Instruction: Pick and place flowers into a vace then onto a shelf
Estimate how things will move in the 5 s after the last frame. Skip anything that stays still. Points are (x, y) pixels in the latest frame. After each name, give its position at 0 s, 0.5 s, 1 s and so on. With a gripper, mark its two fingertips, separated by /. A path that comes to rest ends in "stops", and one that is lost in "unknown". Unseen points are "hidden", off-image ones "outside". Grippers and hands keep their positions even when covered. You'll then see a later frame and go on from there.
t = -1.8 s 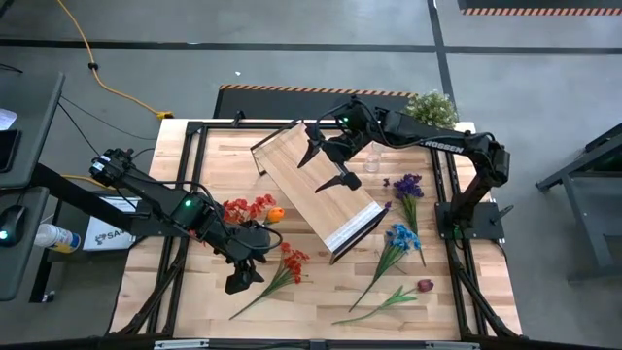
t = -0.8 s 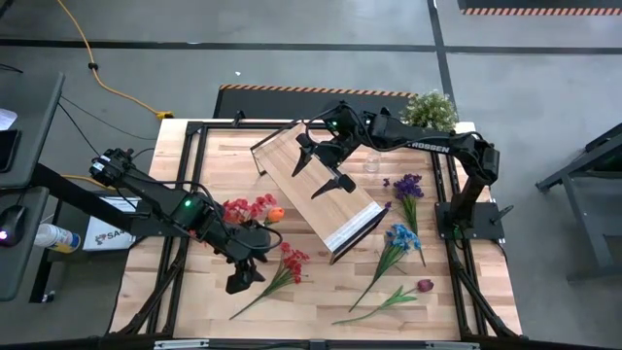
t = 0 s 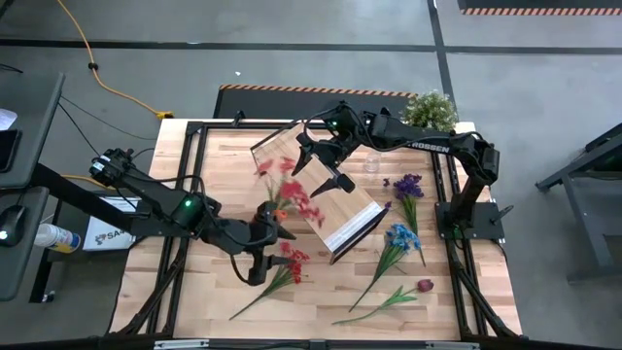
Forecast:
red poppy bunch with spreading stems: (282, 200) (258, 207) (251, 212) (246, 216) (246, 216) (246, 216) (246, 216) (246, 216) (245, 216) (239, 218) (239, 218)
orange tulip: (273, 220) (266, 227) stops
robot's left gripper: (296, 238)/(294, 261) (276, 236)/(277, 260) (262, 261)/(255, 284) stops
robot's right gripper: (308, 196)/(291, 176) (304, 192)/(289, 170) (302, 189)/(289, 167) (302, 189)/(289, 167) (301, 189)/(288, 168) (278, 191)/(267, 167) (279, 188)/(269, 165) (280, 198)/(269, 176) (261, 223)/(247, 203) (250, 229)/(234, 213) (245, 229)/(240, 224)

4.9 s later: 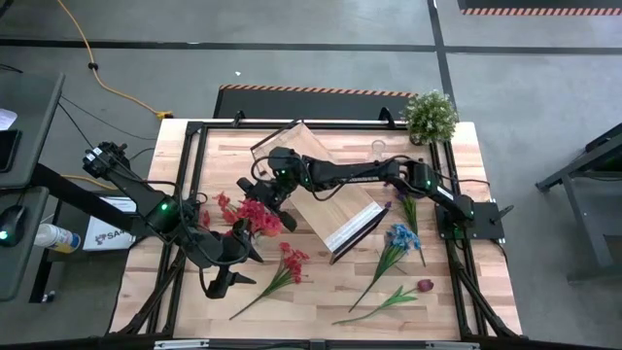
red poppy bunch with spreading stems: (240, 221) (237, 208) (236, 199) (234, 195) (232, 197) (232, 199) (232, 201) (230, 203) (221, 206) (216, 209) (216, 210)
orange tulip: (266, 230) (267, 230) (265, 225) (259, 218) (259, 222) stops
single red blossom: (228, 234) (228, 234) (228, 236) hidden (230, 272) stops
robot's left gripper: (263, 261)/(255, 284) (262, 261)/(255, 284) (259, 267)/(251, 290) (260, 267)/(255, 288) (257, 272)/(253, 292) (262, 271)/(254, 291) (259, 239)/(252, 262) (259, 237)/(252, 260) (259, 237)/(252, 260) (261, 213)/(261, 236) (251, 148)/(254, 169)
robot's right gripper: (248, 234)/(238, 224) (241, 214)/(241, 213) (235, 202)/(235, 202) (233, 199)/(233, 199) (232, 200)/(232, 200) (232, 201)/(232, 201) (238, 207)/(237, 206) (241, 214)/(235, 201) (259, 201)/(250, 184) (293, 193)/(286, 177) (317, 167)/(317, 148)

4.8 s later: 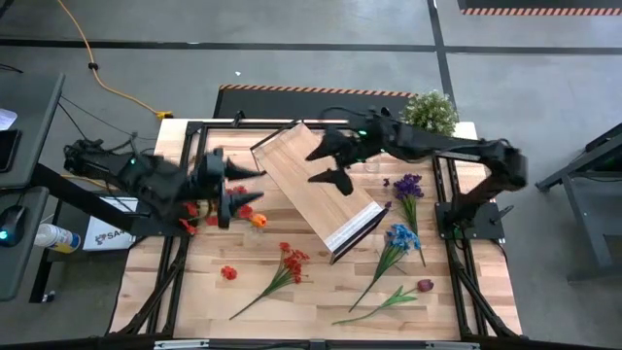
robot's left gripper: (260, 173)/(264, 194) (259, 164)/(257, 185) (259, 165)/(256, 185) (259, 164)/(257, 184) (259, 164)/(257, 184) (259, 163)/(257, 184) (258, 161)/(255, 177) (247, 153)/(244, 170) (244, 158)/(243, 173) (247, 168)/(249, 181) (247, 165)/(249, 179)
robot's right gripper: (307, 180)/(303, 161) (334, 158)/(337, 138) (335, 166)/(337, 144) (335, 171)/(336, 147) (335, 171)/(336, 148) (335, 171)/(336, 148) (346, 176)/(341, 150) (353, 163)/(347, 139) (358, 178)/(350, 151) (368, 179)/(363, 148) (372, 176)/(367, 145)

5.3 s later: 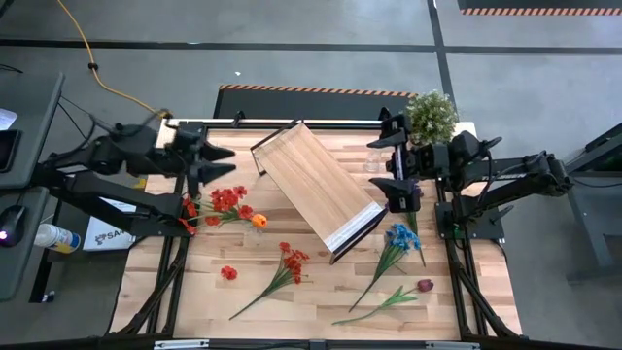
robot's left gripper: (236, 154)/(237, 167) (218, 138)/(218, 152) (220, 142)/(221, 156) (220, 144)/(221, 158) (218, 149)/(220, 162) (213, 164)/(213, 175) (209, 170)/(209, 181) (195, 171)/(195, 180) (192, 179)/(193, 186) (203, 185)/(202, 193) (215, 192)/(209, 201)
robot's right gripper: (371, 177)/(368, 145) (366, 180)/(359, 151) (370, 170)/(367, 139) (369, 163)/(370, 131) (365, 133)/(374, 107) (372, 120)/(383, 100) (369, 125)/(380, 108) (365, 132)/(375, 115) (364, 135)/(373, 118) stops

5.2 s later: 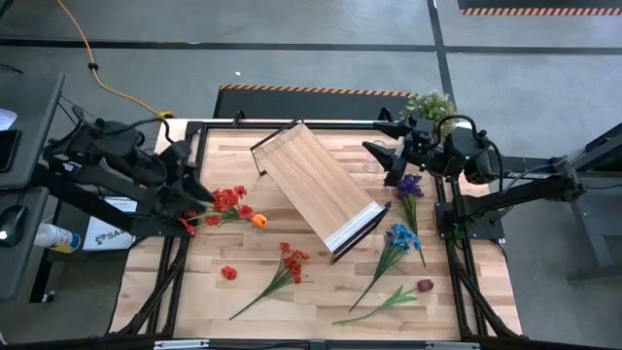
robot's left gripper: (218, 202)/(209, 212) (225, 248)/(215, 264) (222, 273)/(214, 293) (225, 294)/(221, 314) (228, 314)/(228, 334) (237, 319)/(241, 338) (251, 318)/(260, 334) (243, 309)/(256, 323) (246, 302)/(258, 317) (257, 293)/(269, 308) (253, 290)/(265, 304)
robot's right gripper: (362, 141)/(370, 124) (362, 143)/(369, 125) (361, 147)/(367, 129) (361, 147)/(367, 129) (361, 150)/(366, 132) (361, 152)/(365, 133) (360, 166)/(361, 146) (361, 171)/(360, 151) stops

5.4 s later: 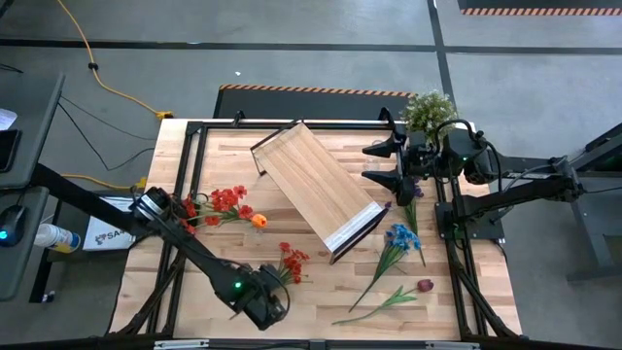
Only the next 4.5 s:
red flower bunch with long green stem: (277, 277) (277, 277) (276, 278) (274, 280) (279, 288) (283, 288) (280, 282) (266, 268) (248, 240) (247, 207)
robot's left gripper: (264, 287)/(275, 301) (262, 287)/(274, 301) (262, 288)/(271, 298) (267, 295)/(269, 296) (276, 304)/(278, 305) (273, 308)/(275, 310) (276, 312)/(277, 314) (266, 309)/(268, 312) (255, 270)/(256, 274) (256, 235)/(258, 238)
robot's right gripper: (361, 172)/(360, 151) (361, 172)/(360, 151) (361, 172)/(360, 151) (360, 172)/(360, 151) (360, 173)/(360, 152) (360, 174)/(359, 153) (360, 174)/(359, 152) (360, 173)/(360, 152) (350, 196)/(342, 176) (328, 216)/(315, 196)

